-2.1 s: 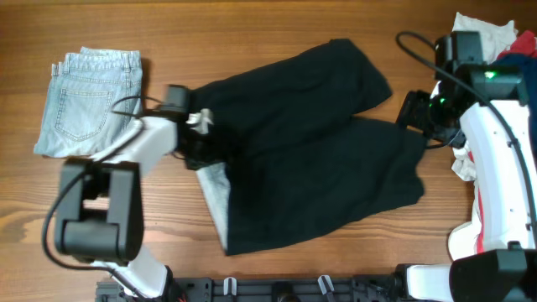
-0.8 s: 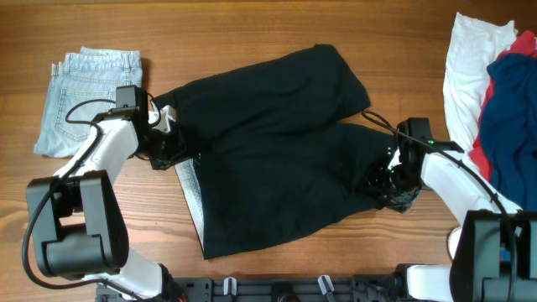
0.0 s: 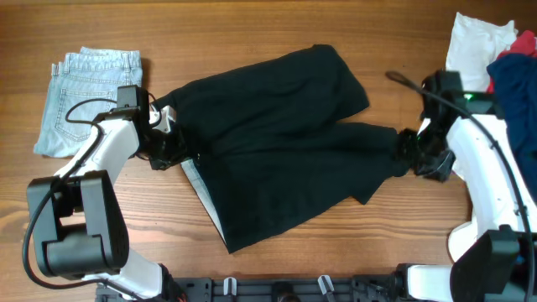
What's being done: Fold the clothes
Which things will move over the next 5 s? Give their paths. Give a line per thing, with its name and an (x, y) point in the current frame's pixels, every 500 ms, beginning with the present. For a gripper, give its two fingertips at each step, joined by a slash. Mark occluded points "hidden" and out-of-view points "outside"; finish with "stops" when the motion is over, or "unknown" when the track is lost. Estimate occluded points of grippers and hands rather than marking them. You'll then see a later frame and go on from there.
black shorts: (274, 145) (273, 145) (273, 145) (273, 145) (293, 133) (304, 130) (310, 128) (310, 128) (310, 128) (309, 127) (300, 117)
robot's left gripper: (195, 154)/(196, 154) (194, 154)/(195, 153) (194, 153)/(195, 153) (194, 153)/(195, 153) (193, 153)/(195, 152) (200, 165)/(205, 161) (270, 192)/(291, 184) (303, 231)/(335, 219) (324, 226)/(341, 219) (318, 225)/(319, 225) (238, 174)/(238, 174)
robot's right gripper: (397, 162)/(425, 173) (384, 185)/(403, 195) (385, 154)/(405, 159) (390, 157)/(393, 157) (431, 129)/(432, 129) (430, 138)/(430, 138) (427, 141)/(428, 141) (427, 141)/(428, 141) (426, 142)/(427, 142) (426, 142)/(427, 142) (419, 158)/(419, 158)

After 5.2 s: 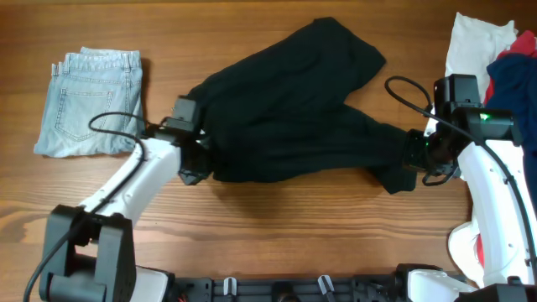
black shorts: (296, 112) (293, 122) (293, 122) (293, 122) (293, 122) (293, 122) (293, 120) (293, 116) (292, 117) (291, 134) (288, 123)
robot's left gripper: (214, 167)/(214, 167) (221, 211)/(252, 188) (242, 236)/(270, 211) (234, 213)/(258, 187) (232, 214)/(251, 193) (235, 217)/(252, 198) (241, 209)/(250, 197) (231, 209)/(231, 208) (187, 142)/(187, 142) (164, 128)/(164, 128) (180, 92)/(180, 92)
robot's right gripper: (415, 163)/(416, 164) (414, 167)/(415, 167) (414, 167)/(415, 167) (414, 166)/(415, 166) (414, 165)/(415, 166) (413, 165)/(416, 166) (413, 166)/(416, 167) (413, 166)/(416, 167) (406, 150)/(406, 150) (456, 140)/(457, 140) (461, 94)/(462, 94)

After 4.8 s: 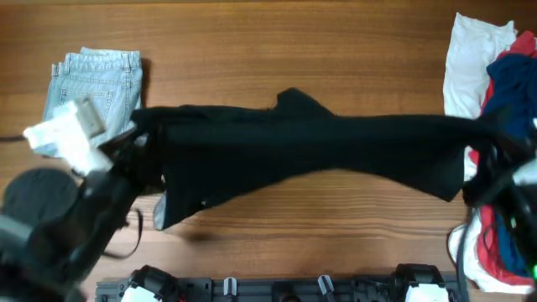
black shorts: (289, 150) (286, 83) (286, 34) (293, 57) (289, 71) (285, 85) (278, 106) (270, 131) (270, 139) stops
robot's left gripper: (157, 120)/(157, 120) (198, 21)/(198, 21) outside (196, 88)/(196, 88) (202, 91)/(203, 91) (201, 112)/(201, 112) (195, 175)/(196, 175) (168, 205)/(178, 202) (176, 187)/(185, 184) (204, 130)/(208, 128) (205, 100)/(218, 94)
robot's right gripper: (486, 125)/(487, 125) (417, 59)/(417, 59) outside (398, 82)/(398, 82) (409, 43)/(410, 43) (400, 113)/(401, 113) (395, 159)/(396, 159) (379, 185)/(420, 193) (372, 181)/(387, 187) (371, 101)/(389, 106) (351, 74)/(377, 79)

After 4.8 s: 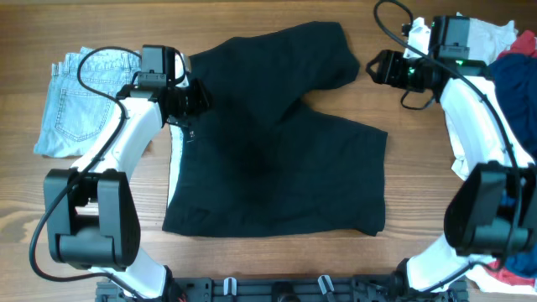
black shorts: (270, 139) (270, 139) (271, 140) (275, 141) (283, 141) (281, 142) (280, 143) (279, 143) (278, 143) (264, 150) (257, 156)
robot's left gripper: (203, 101)/(214, 97) (213, 111)/(225, 106) (210, 115)/(222, 110) (213, 118)/(223, 114) (213, 119)/(223, 115) (182, 125)/(207, 116) (179, 155)/(204, 146) (190, 157)/(211, 149) (208, 163)/(210, 162) (175, 173)/(175, 173) (160, 182)/(164, 180)
robot's right gripper: (367, 67)/(390, 72) (347, 83)/(371, 87) (331, 80)/(349, 77) (373, 72)/(374, 72) (404, 102)/(418, 100) (384, 131)/(399, 131) (379, 141)/(395, 142) (379, 141)/(395, 142) (379, 141)/(395, 142) (379, 141)/(395, 142) (368, 142)/(385, 144)

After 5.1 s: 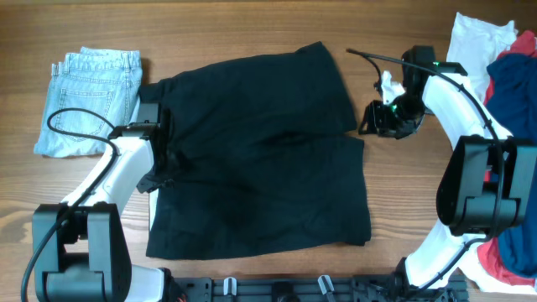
black shorts: (255, 157) (255, 157) (255, 157) (264, 157) (282, 156) (284, 156) (284, 156) (284, 156) (285, 155) stops
robot's left gripper: (154, 184)/(166, 178) (141, 193)/(177, 175) (141, 194)/(177, 176) (155, 181)/(189, 162) (164, 162)/(197, 142) (154, 206)/(192, 183) (168, 249)/(199, 217) (178, 259)/(198, 229) (188, 241)/(190, 239) (189, 218)/(190, 218) (189, 215)/(190, 214)
robot's right gripper: (361, 131)/(378, 133) (344, 117)/(361, 119) (343, 118)/(357, 120) (366, 123)/(367, 123) (388, 116)/(400, 119) (405, 125)/(422, 130) (397, 170)/(413, 176) (388, 178)/(404, 186) (372, 176)/(407, 196) (365, 198)/(396, 225) (344, 232)/(370, 254)

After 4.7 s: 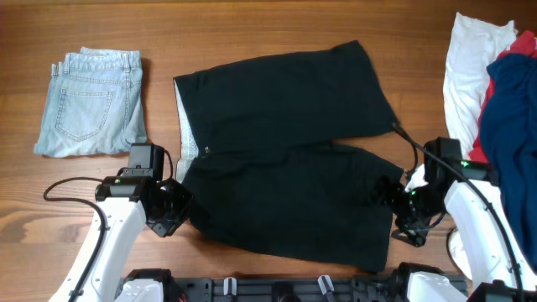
black shorts: (289, 154) (289, 154) (289, 154) (289, 154) (285, 146) (285, 139) stops
robot's left gripper: (189, 214)/(190, 214) (189, 215)/(190, 214) (189, 215)/(190, 214) (189, 215)/(190, 214) (189, 216)/(190, 214) (189, 194)/(191, 192) (189, 184)/(191, 182) (189, 185)/(191, 182) (189, 187)/(191, 184) (187, 192)/(189, 189) (192, 200)/(192, 200)
robot's right gripper: (361, 207)/(391, 235) (341, 244)/(362, 261) (331, 249)/(353, 269) (333, 239)/(358, 261) (334, 200)/(352, 225) (337, 169)/(360, 187) (351, 193)/(383, 210) (353, 213)/(371, 242) (352, 225)/(360, 246) (363, 235)/(363, 236) (376, 200)/(376, 201)

